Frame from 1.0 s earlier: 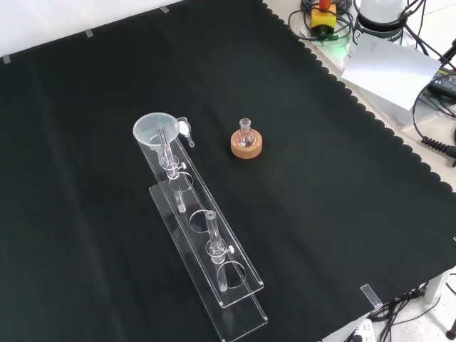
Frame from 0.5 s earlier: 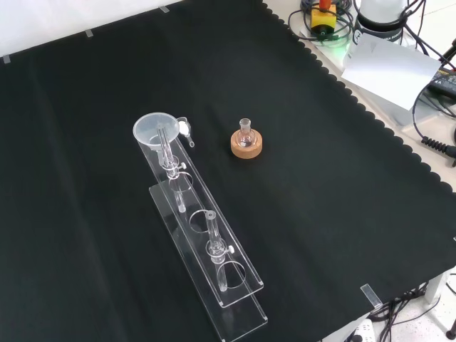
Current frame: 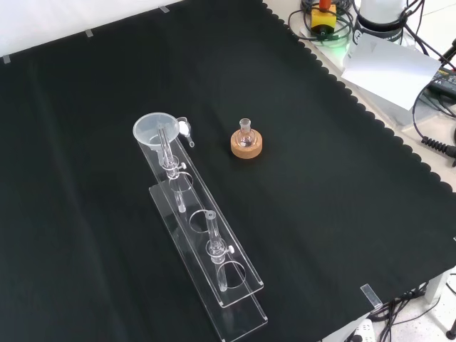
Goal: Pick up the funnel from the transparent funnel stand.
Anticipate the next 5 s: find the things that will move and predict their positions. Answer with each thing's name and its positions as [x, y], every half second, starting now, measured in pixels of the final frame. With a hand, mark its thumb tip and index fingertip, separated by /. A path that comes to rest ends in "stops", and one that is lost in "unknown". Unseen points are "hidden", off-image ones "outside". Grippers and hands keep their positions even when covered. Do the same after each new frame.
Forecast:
white five-fingered robot hand: outside outside outside outside outside [183, 95]/[126, 101] [197, 108]/[128, 114] [201, 116]/[131, 126] [202, 123]/[132, 137] [197, 127]/[129, 140] [191, 131]/[125, 143]

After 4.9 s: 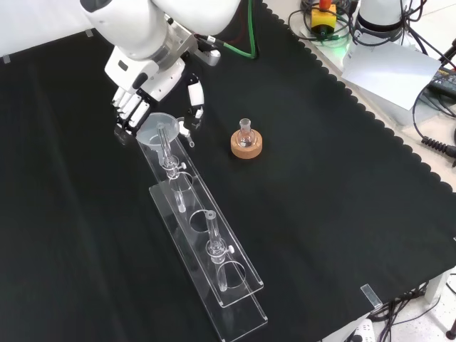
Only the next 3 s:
translucent plastic funnel: [157, 134] [157, 134] [157, 134] [160, 131] [159, 102] [170, 78] [182, 66]
white five-fingered robot hand: [192, 130]/[125, 143] [186, 134]/[124, 145] [183, 135]/[125, 146] [186, 134]/[130, 145] [186, 106]/[126, 111] [198, 84]/[135, 84] [209, 72]/[147, 71]

